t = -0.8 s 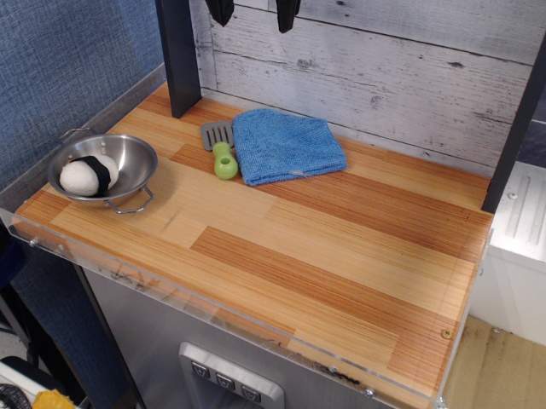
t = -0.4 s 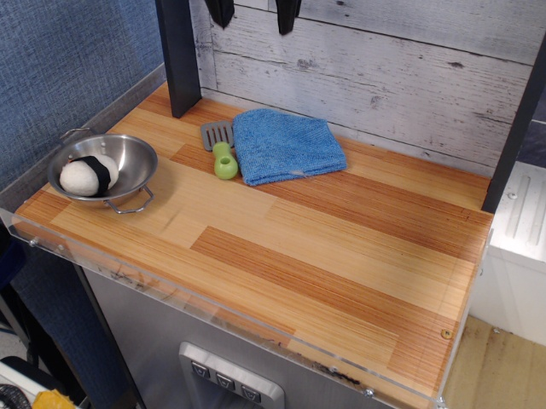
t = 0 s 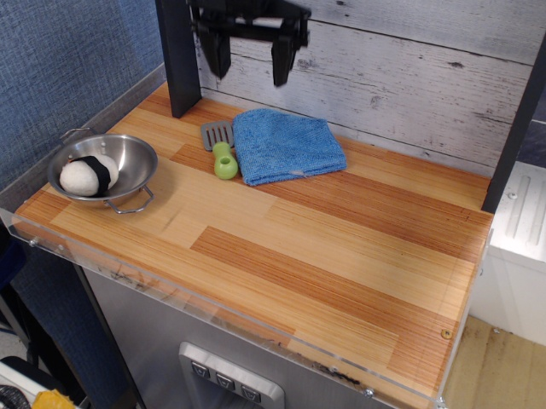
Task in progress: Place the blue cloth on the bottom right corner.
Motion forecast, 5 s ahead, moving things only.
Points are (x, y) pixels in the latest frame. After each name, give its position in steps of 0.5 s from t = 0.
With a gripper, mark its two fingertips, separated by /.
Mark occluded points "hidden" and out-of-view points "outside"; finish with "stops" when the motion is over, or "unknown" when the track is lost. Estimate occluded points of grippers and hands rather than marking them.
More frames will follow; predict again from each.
blue cloth: (286, 147) (286, 147) (286, 147) (286, 148) (296, 158) (320, 181) (361, 227) (391, 274) (375, 293) stops
black gripper: (221, 78)/(279, 86) (238, 114)/(295, 124) (247, 137)/(301, 147) (248, 152)/(301, 162) (258, 170)/(312, 182) (280, 195)/(338, 209) (317, 242)/(379, 263) (342, 290)/(409, 318) (311, 293)/(381, 319) (292, 259)/(366, 282) (287, 227)/(369, 250)

